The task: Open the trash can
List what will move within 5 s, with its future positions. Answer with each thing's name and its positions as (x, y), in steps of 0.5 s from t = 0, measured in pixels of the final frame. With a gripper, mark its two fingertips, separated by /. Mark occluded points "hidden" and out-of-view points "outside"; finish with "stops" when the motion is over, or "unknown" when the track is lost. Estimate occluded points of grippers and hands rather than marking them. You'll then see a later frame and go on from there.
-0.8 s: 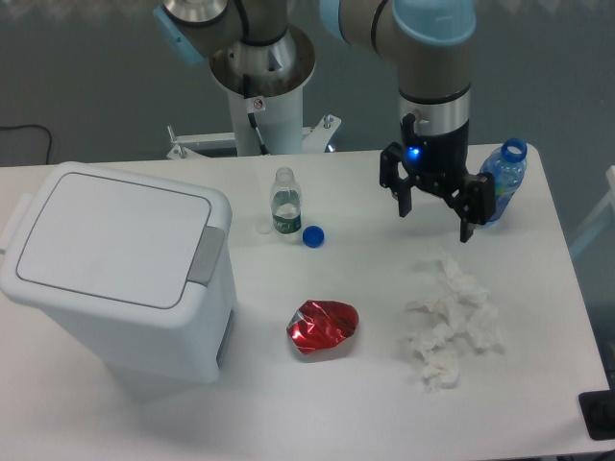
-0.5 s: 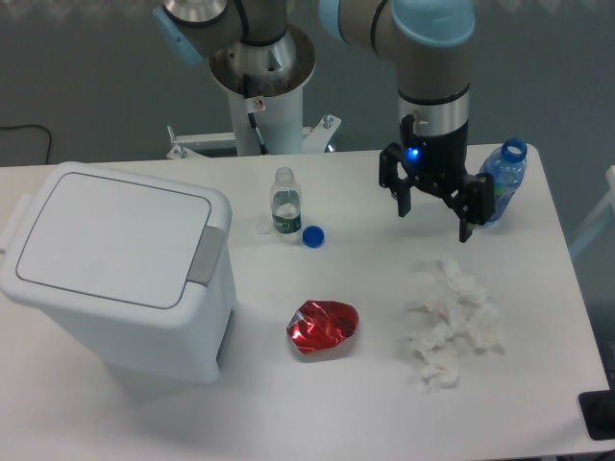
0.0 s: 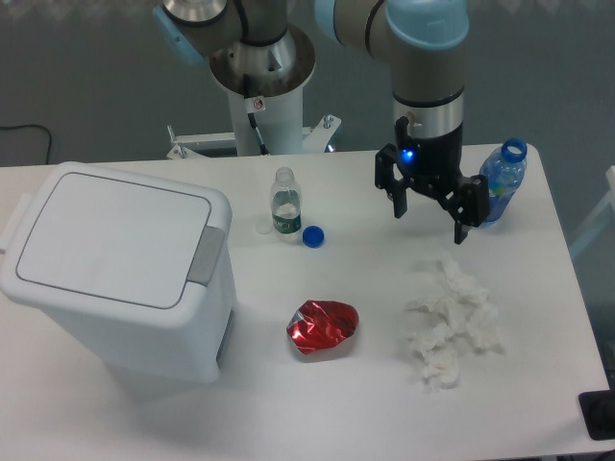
gripper: (458, 239)/(403, 216) (465, 215)/(407, 196) (446, 213)/(379, 207) (393, 229)/(322, 233) (356, 243)/(284, 253) (324, 250)/(253, 259) (293, 260)/(222, 265) (290, 262)/(220, 266) stops

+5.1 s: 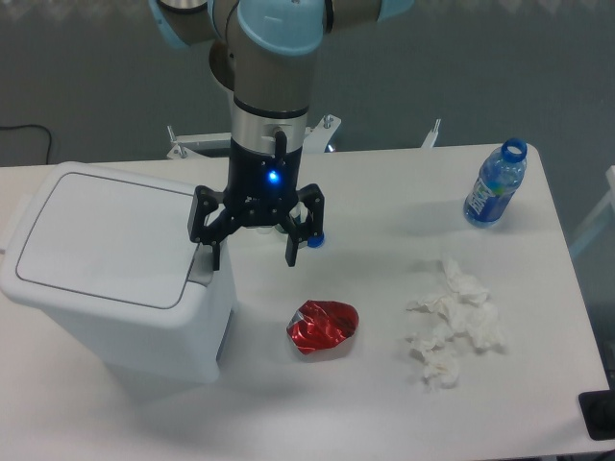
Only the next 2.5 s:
white trash can lid: (114, 240) (114, 240) (81, 216) (48, 192) (36, 186) (30, 185)
gripper: (288, 263)/(218, 267) (289, 262)/(219, 267) (288, 264)/(219, 267) (288, 264)/(219, 267) (291, 264)/(222, 267) (337, 245)/(264, 248)

